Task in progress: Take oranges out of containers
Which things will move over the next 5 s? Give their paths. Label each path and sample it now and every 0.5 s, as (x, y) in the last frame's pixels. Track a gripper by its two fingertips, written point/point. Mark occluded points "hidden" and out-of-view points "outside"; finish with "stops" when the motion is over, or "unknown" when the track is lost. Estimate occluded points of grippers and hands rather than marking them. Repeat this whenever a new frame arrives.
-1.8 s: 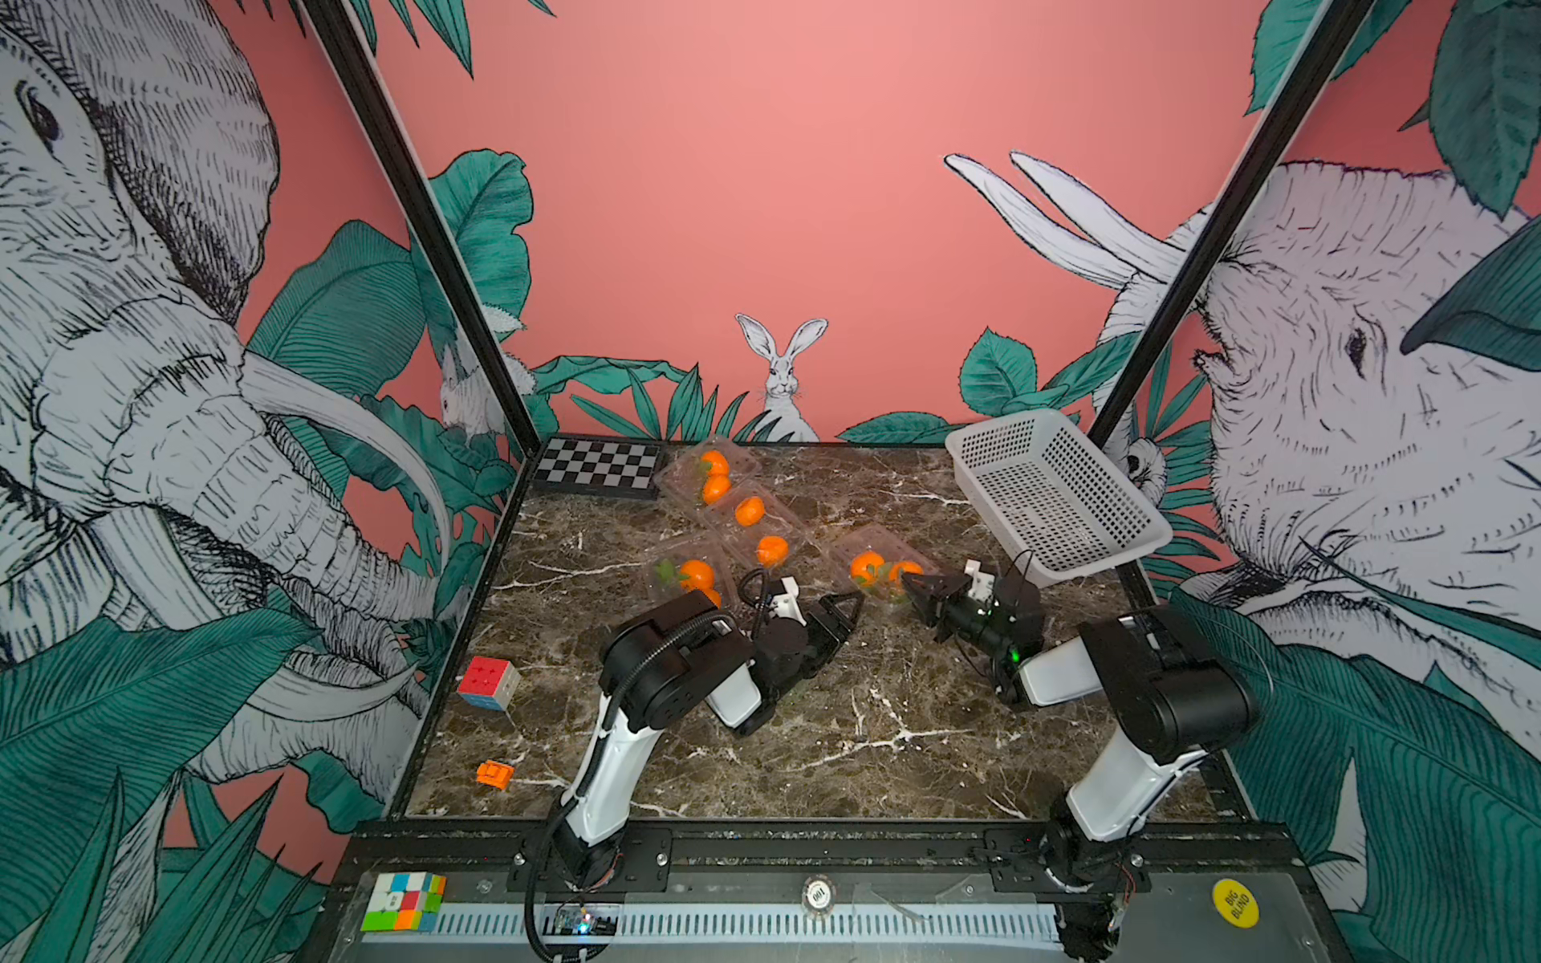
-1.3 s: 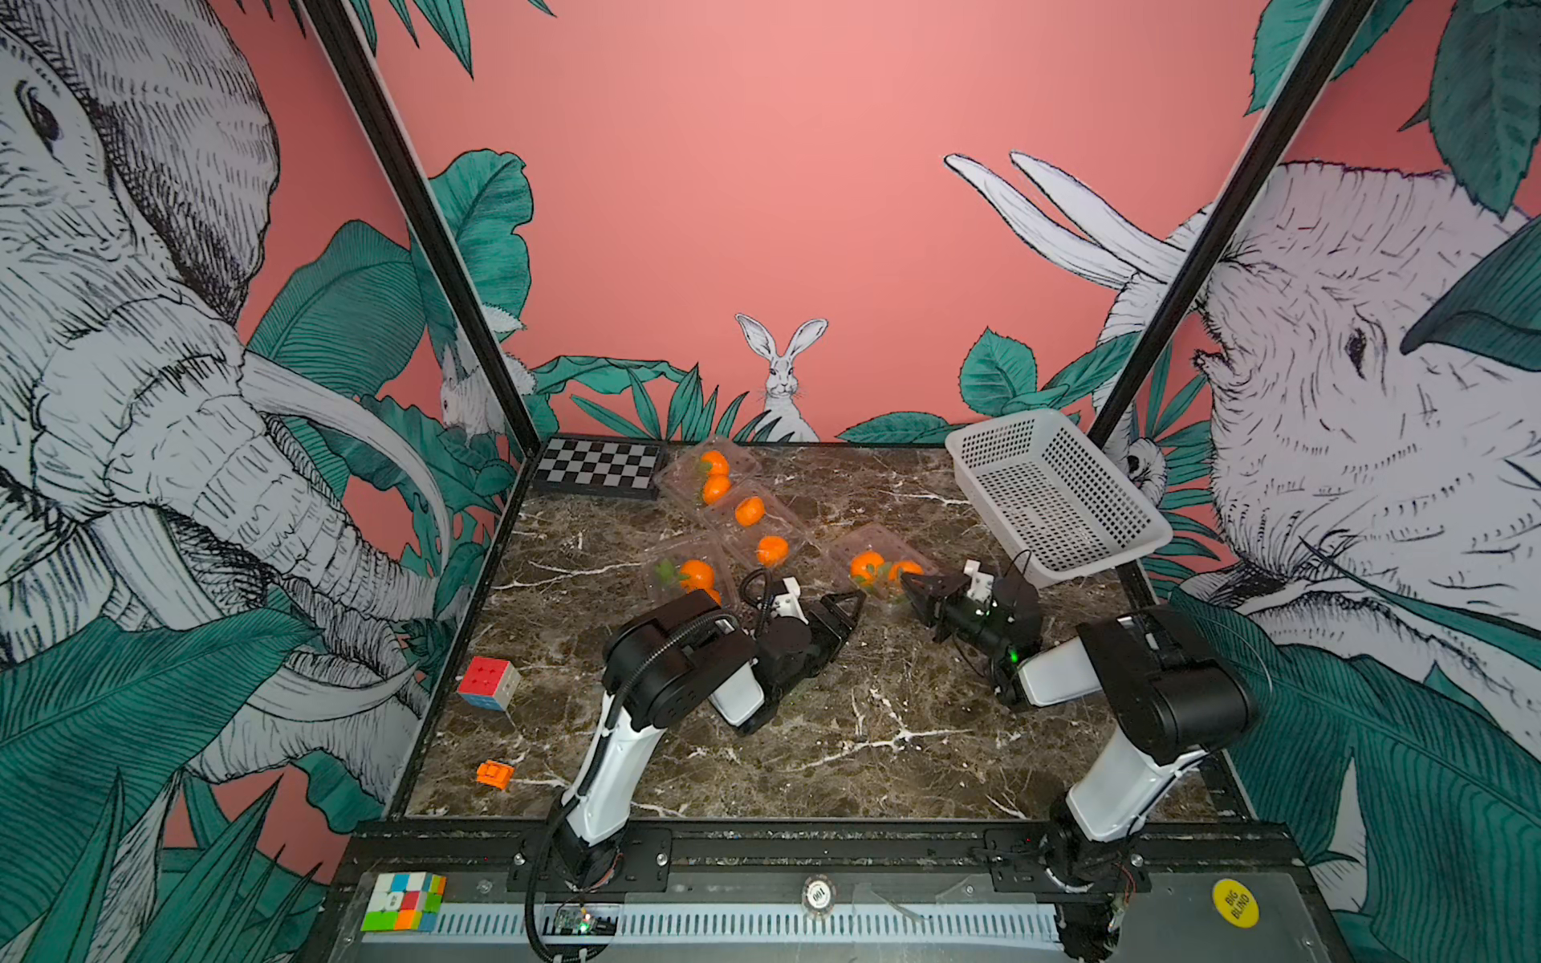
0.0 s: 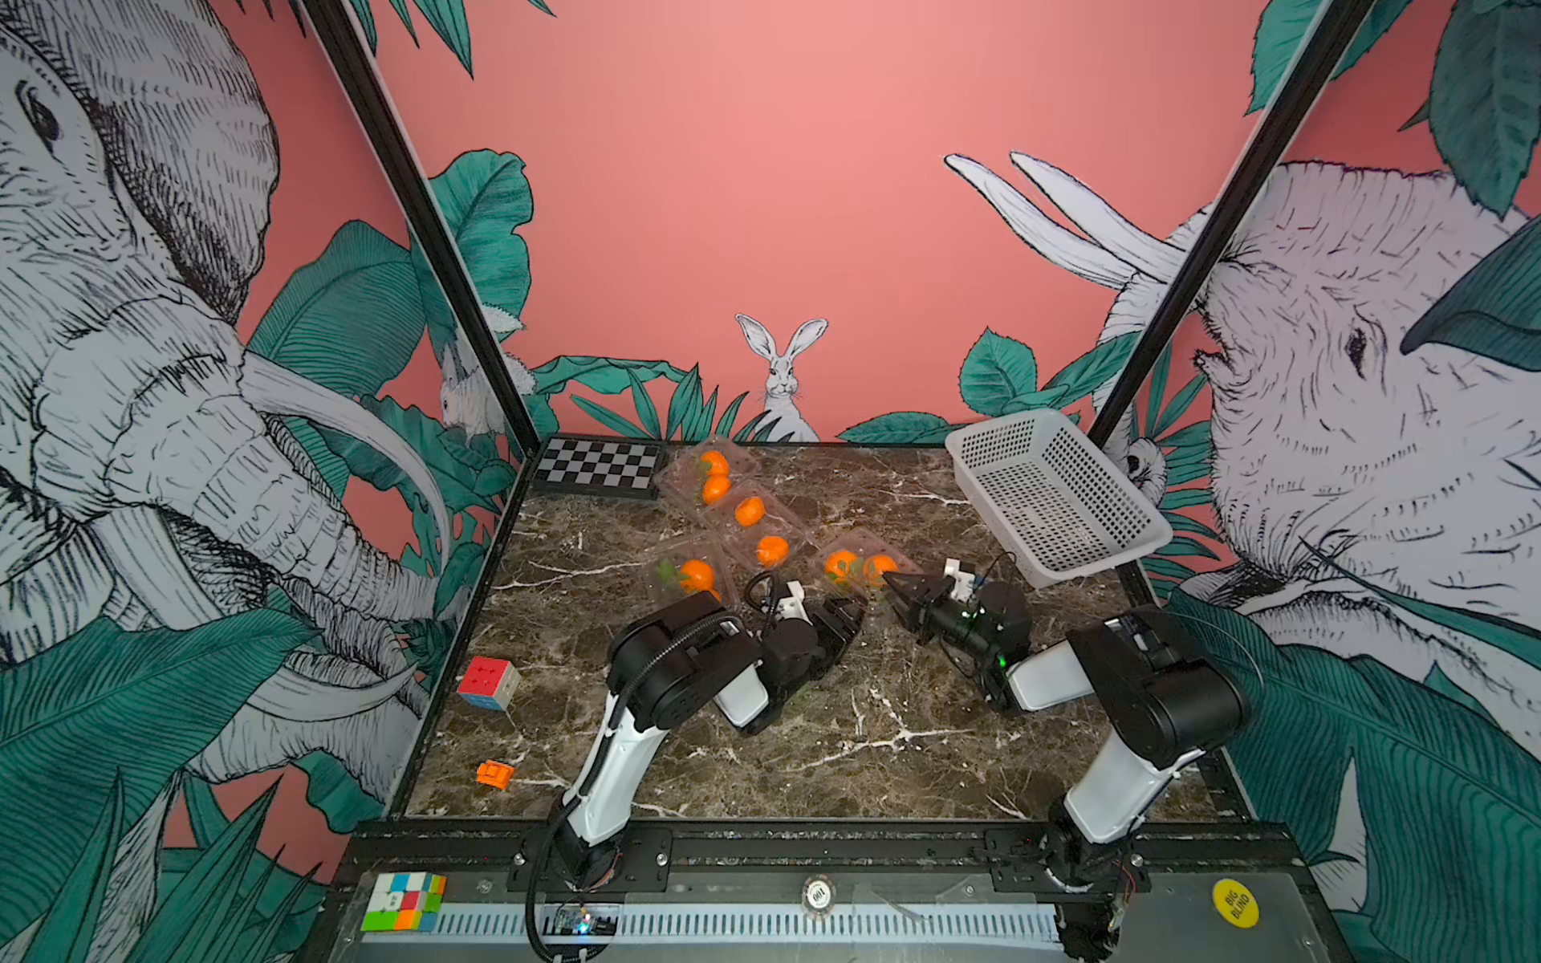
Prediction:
pair of oranges with leaves: (860, 566) (845, 566) (840, 566) (853, 552) (861, 559) (864, 561) (865, 569) (869, 581) (874, 567) (907, 516) (990, 474)
clear plastic clamshell container: (860, 561) (848, 556) (845, 556) (855, 547) (870, 550) (883, 547) (885, 560) (886, 569) stops
left gripper: (867, 604)/(862, 597) (864, 614)/(860, 607) (864, 614)/(860, 609) (864, 618)/(860, 613) (856, 599)/(849, 588) (841, 566)/(832, 545) (850, 542)/(838, 519) (836, 547)/(818, 526) (840, 547)/(822, 526) (859, 530)/(847, 509) (913, 514)/(907, 495)
right gripper: (884, 583)/(884, 573) (891, 587)/(889, 566) (891, 575)/(886, 551) (892, 564)/(894, 534) (903, 551)/(901, 519) (919, 526)/(905, 497) (877, 566)/(884, 544) (872, 591)/(876, 568) (874, 588)/(877, 565) (905, 545)/(910, 521) (979, 504)/(989, 482)

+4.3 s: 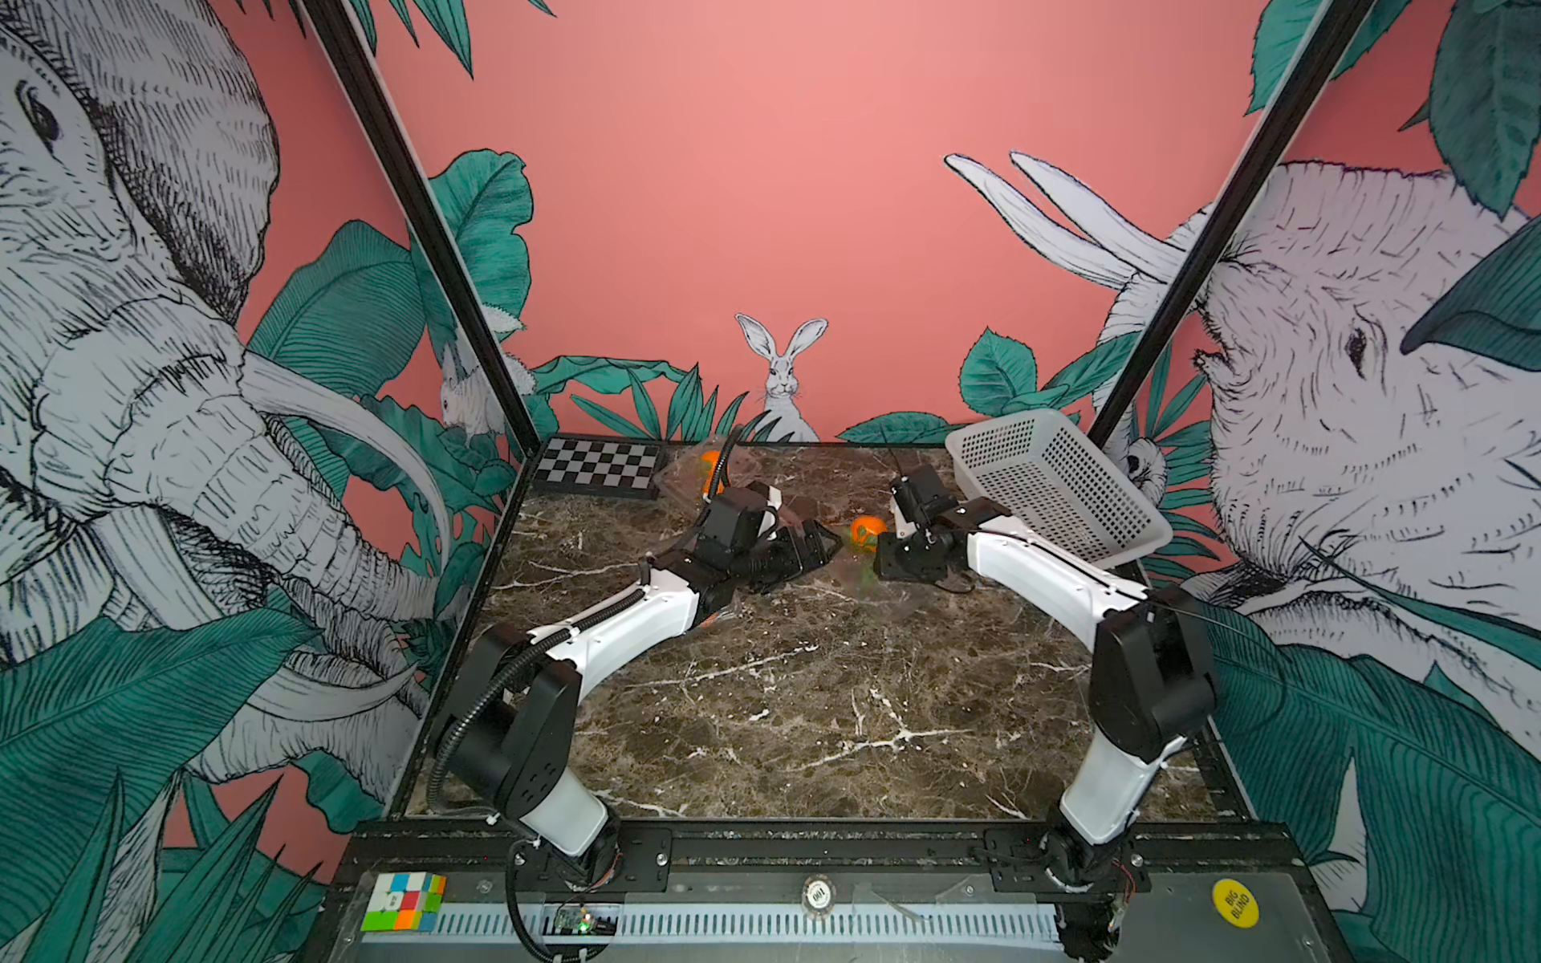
pair of oranges with leaves: (876, 544) (954, 474) (1045, 474) (1038, 527) (1038, 525) (1034, 530) (1029, 540) (1023, 549) (1012, 547) stops
left gripper: (840, 547)/(824, 525) (886, 506)/(881, 486) (954, 527)/(946, 508) (953, 530)/(945, 511) (945, 537)/(937, 518) (938, 544)/(930, 524) (931, 551)/(924, 532) (925, 559)/(917, 539) (917, 560)/(910, 539) (888, 556)/(880, 534) (850, 549)/(843, 527)
right gripper: (876, 571)/(879, 547) (949, 506)/(956, 484) (1026, 501)/(1038, 479) (1024, 528)/(1036, 506) (1011, 515)/(1022, 490) (999, 517)/(1007, 491) (987, 528)/(991, 503) (975, 539)/(975, 515) (962, 543)/(962, 519) (935, 555)/(939, 531) (903, 571)/(913, 547)

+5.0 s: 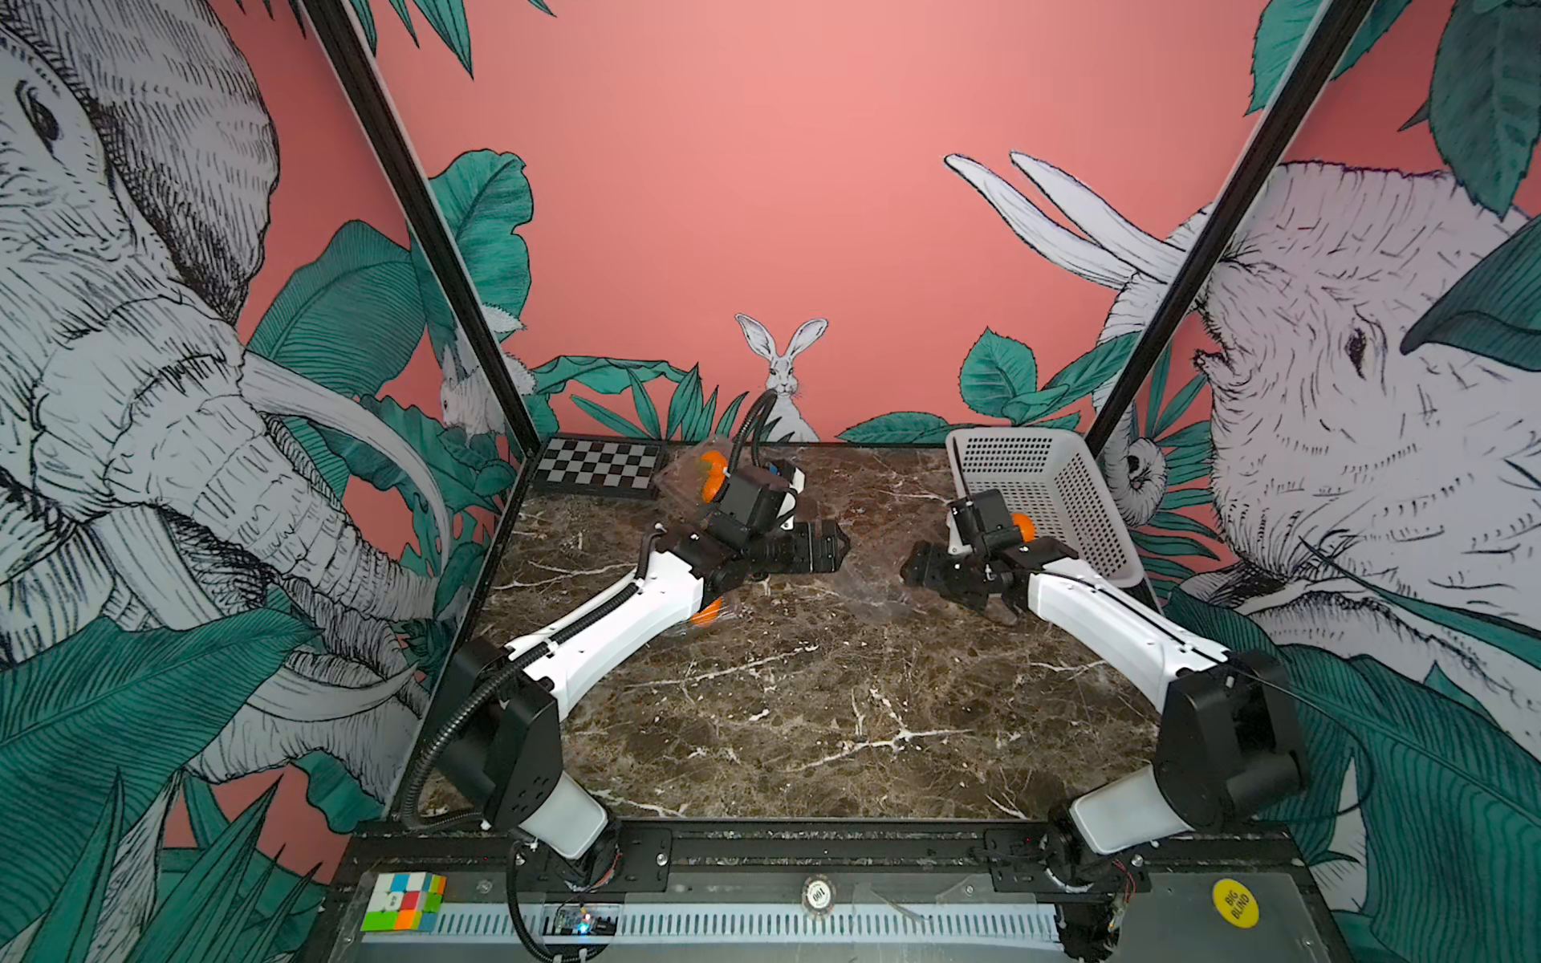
clear plastic clamshell container: (886, 571) (876, 573) (872, 573) (868, 561) (873, 524) (877, 497) stops
left gripper: (850, 551)/(843, 530) (843, 568)/(836, 547) (843, 568)/(836, 547) (843, 570)/(836, 548) (838, 545)/(832, 525) (811, 527)/(806, 506) (774, 538)/(771, 514) (726, 551)/(724, 526) (704, 534)/(696, 511) (696, 517)/(685, 496) (700, 534)/(687, 512)
right gripper: (903, 575)/(913, 551) (879, 599)/(893, 578) (879, 608)/(891, 584) (882, 592)/(889, 568) (892, 540)/(895, 516) (898, 495)/(899, 472) (886, 499)/(888, 474) (852, 535)/(853, 509) (771, 593)/(776, 566) (716, 632)/(723, 608) (749, 648)/(750, 622)

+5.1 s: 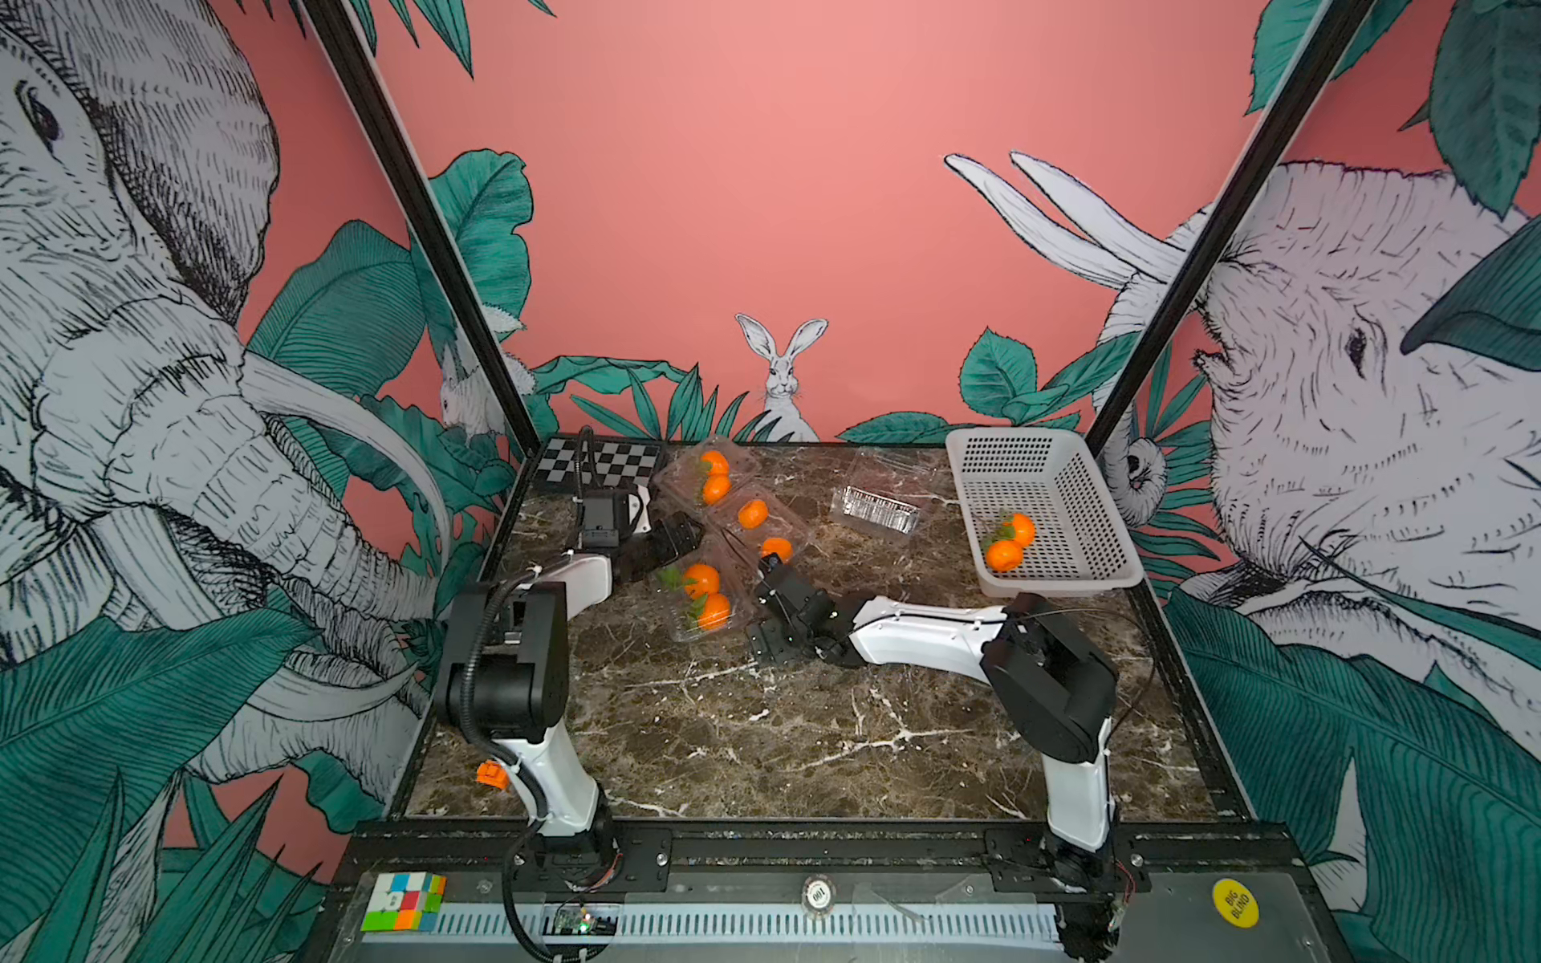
pair of oranges with leaves: (703, 595) (742, 609) (746, 638) (746, 645) (771, 645) (805, 608) (819, 595) stops
clear plastic clamshell container: (701, 597) (734, 614) (744, 638) (746, 645) (769, 647) (804, 614) (818, 602) stops
left gripper: (701, 537)/(686, 515) (734, 566)/(725, 544) (732, 609)/(720, 590) (725, 633)/(710, 609) (752, 647)/(742, 625) (791, 605)/(779, 583) (807, 585)/(795, 564) (809, 592)/(799, 573) stops
right gripper: (754, 650)/(754, 624) (790, 640)/(787, 614) (831, 640)/(828, 612) (816, 662)/(816, 633) (791, 649)/(794, 624) (838, 594)/(840, 570) (859, 592)/(865, 569) stops

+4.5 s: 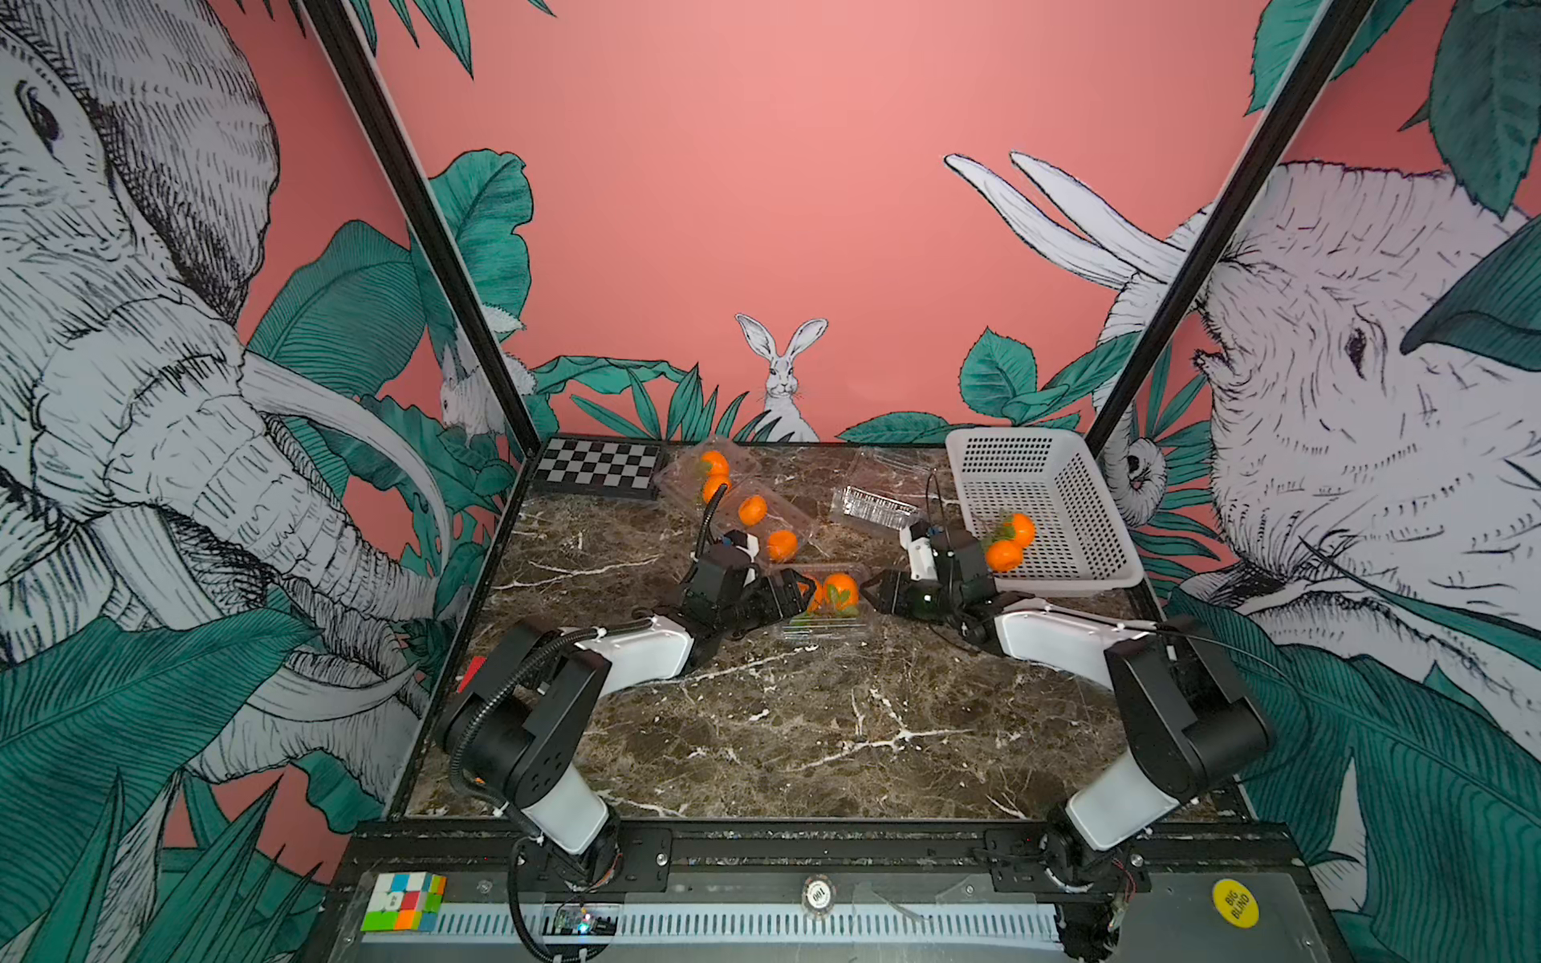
left gripper: (814, 595)/(804, 575) (811, 598)/(802, 578) (809, 601)/(799, 580) (807, 604)/(797, 583) (807, 597)/(795, 577) (807, 590)/(793, 571) (802, 585)/(787, 566) (805, 582)/(789, 562) (804, 574)/(789, 556) (797, 571)/(787, 551) (775, 573)/(761, 556)
right gripper: (860, 595)/(872, 578) (854, 595)/(866, 579) (848, 595)/(860, 579) (843, 595)/(855, 580) (836, 596)/(849, 581) (829, 597)/(843, 582) (819, 595)/(833, 583) (810, 596)/(819, 583) stops

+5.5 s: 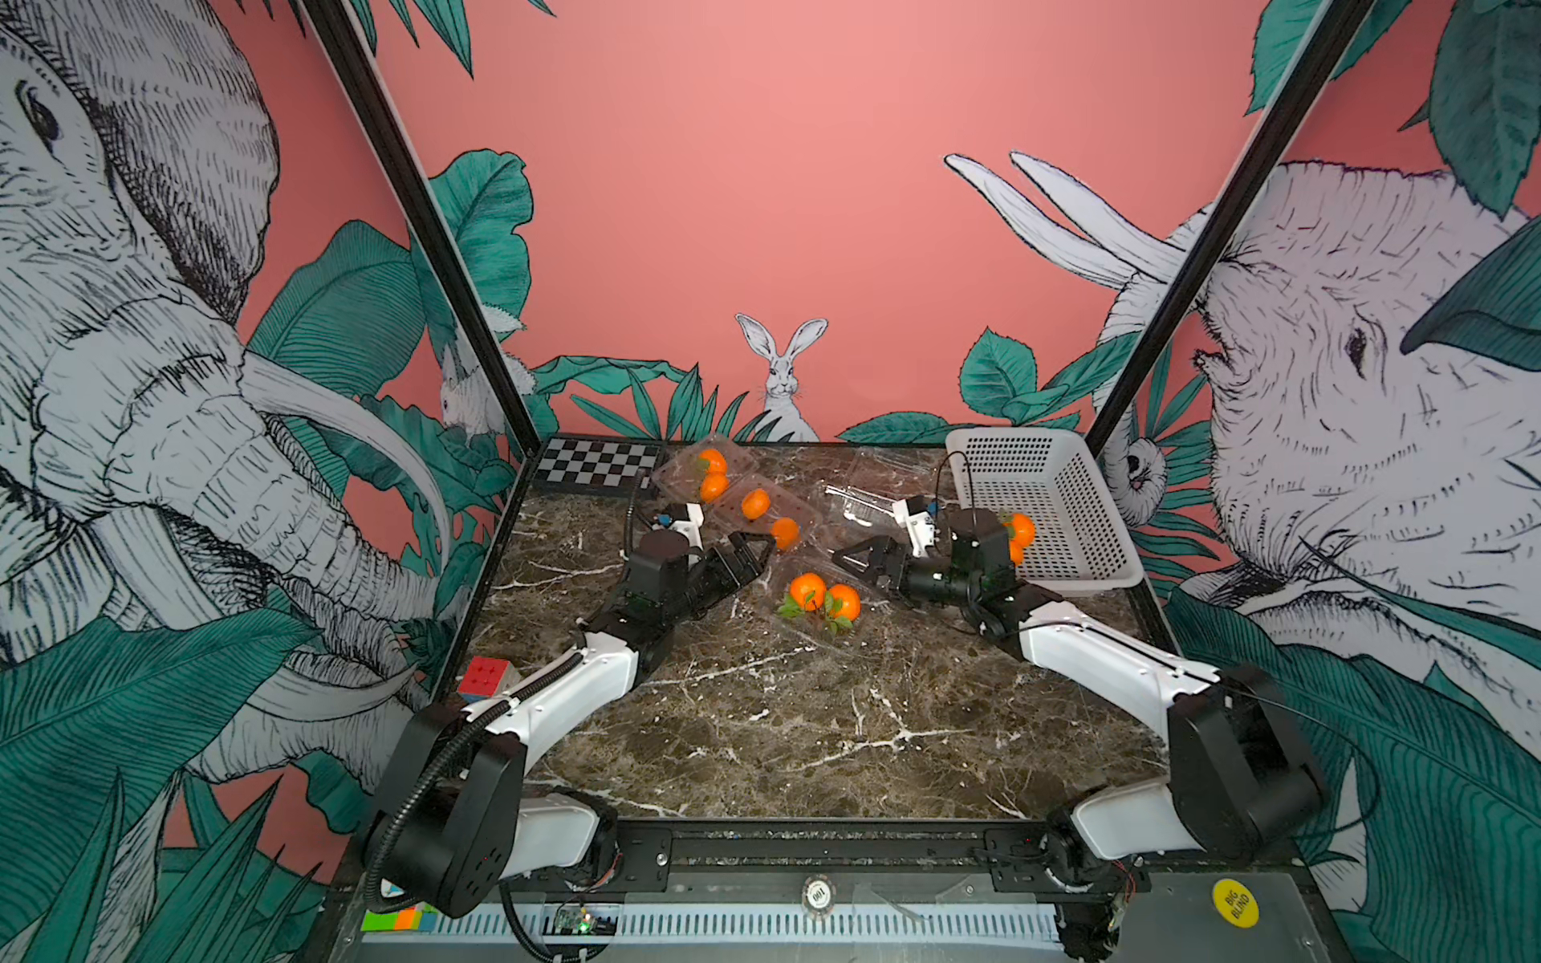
pair of oranges with leaves: (821, 599) (826, 598) (826, 597) (822, 597) (822, 593) (883, 561) (995, 514) (1057, 516) (1059, 534) (1057, 549) hidden
left gripper: (770, 554)/(758, 534) (774, 573)/(764, 552) (776, 581)/(766, 560) (777, 582)/(767, 562) (781, 583)/(771, 563) (822, 576)/(811, 555) (892, 563)/(882, 541) (940, 561)/(930, 542) (946, 563)/(936, 544) (936, 557)/(928, 538) (870, 546)/(864, 524)
right gripper: (836, 563)/(845, 547) (820, 617)/(833, 595) (817, 637)/(829, 613) (823, 636)/(830, 611) (832, 632)/(833, 605) (885, 600)/(890, 572) (982, 554)/(995, 529) (1031, 544)/(1048, 520) (1022, 544)/(1041, 520) (1029, 525)/(1051, 503) (972, 520)/(988, 501)

